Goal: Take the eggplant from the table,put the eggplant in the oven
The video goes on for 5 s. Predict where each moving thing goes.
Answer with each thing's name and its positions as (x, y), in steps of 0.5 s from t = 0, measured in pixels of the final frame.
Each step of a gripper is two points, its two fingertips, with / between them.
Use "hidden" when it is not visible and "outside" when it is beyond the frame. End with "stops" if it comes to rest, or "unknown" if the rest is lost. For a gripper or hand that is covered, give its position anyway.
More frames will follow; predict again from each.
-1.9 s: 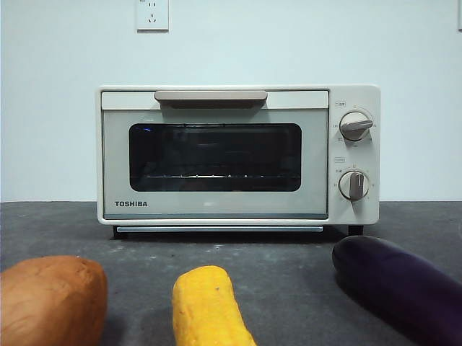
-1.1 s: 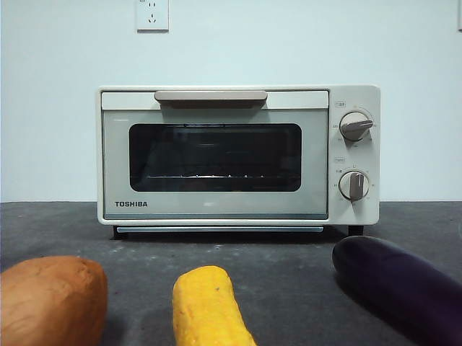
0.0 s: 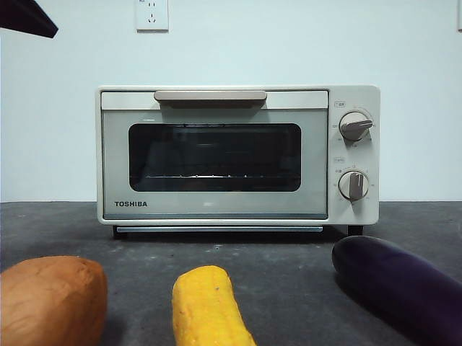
purple eggplant: (411, 290) (411, 290) (410, 291) (410, 252) (429, 101) (436, 39) (419, 26) (337, 63) (230, 113) (231, 157) (238, 165)
oven door with glass window: (215, 154) (215, 154) (215, 154) (215, 154) (215, 154) (214, 155) (210, 207) (208, 235) stops
left gripper: (53, 37)/(58, 30) (59, 32)/(64, 25) (58, 34)/(63, 27) (77, 41)/(82, 35) (161, 75)/(166, 72) (193, 100)/(198, 97) (173, 84)/(180, 81) outside outside outside outside
right gripper: outside (404, 196)/(459, 210) (370, 313)/(438, 302) (389, 271)/(439, 262) (415, 117)/(453, 110) (428, 53)/(460, 47) outside (266, 88)/(292, 78) (214, 128)/(225, 115) (218, 167)/(228, 156) (210, 175)/(222, 161)

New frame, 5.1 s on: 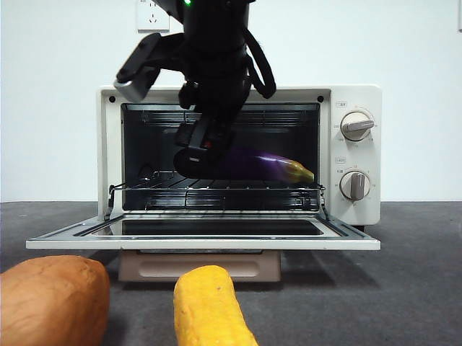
purple eggplant: (240, 165) (238, 166) (235, 165) (235, 165) (235, 165) (235, 165) (235, 165) (235, 165) (236, 164) (237, 156) (236, 159)
oven door with glass window: (208, 234) (208, 234) (208, 234) (208, 234) (208, 234) (208, 234) (208, 234) (208, 234) (210, 229) (214, 180) (217, 154)
left gripper: outside outside (9, 241)/(16, 236) (37, 268)/(43, 263) (42, 272)/(48, 267) (56, 262)/(61, 257) (53, 246)/(57, 241) (57, 252)/(61, 247) (61, 254)/(65, 248) (85, 186)/(89, 180) (114, 90)/(117, 87)
right gripper: (207, 174)/(221, 160) (206, 154)/(217, 140) (271, 30)/(278, 23) outside outside outside outside outside outside outside outside

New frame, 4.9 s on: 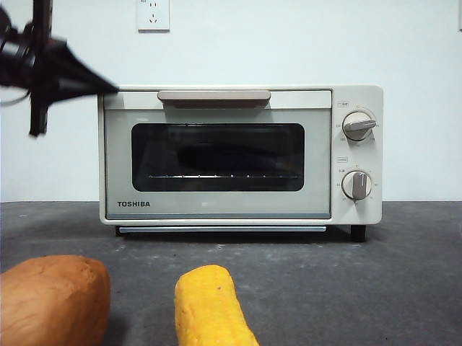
left gripper: (115, 92)/(118, 89) (109, 77)/(112, 72) (97, 31)/(102, 25) (79, 57)/(84, 50) (72, 66)/(78, 58) outside outside outside outside outside outside
right gripper: outside outside (403, 4)/(409, 3) (396, 56)/(395, 51) (391, 67)/(388, 59) (391, 66)/(387, 58) (391, 65)/(387, 58) (391, 65)/(388, 57) (391, 65)/(388, 57) (413, 53)/(409, 46) outside

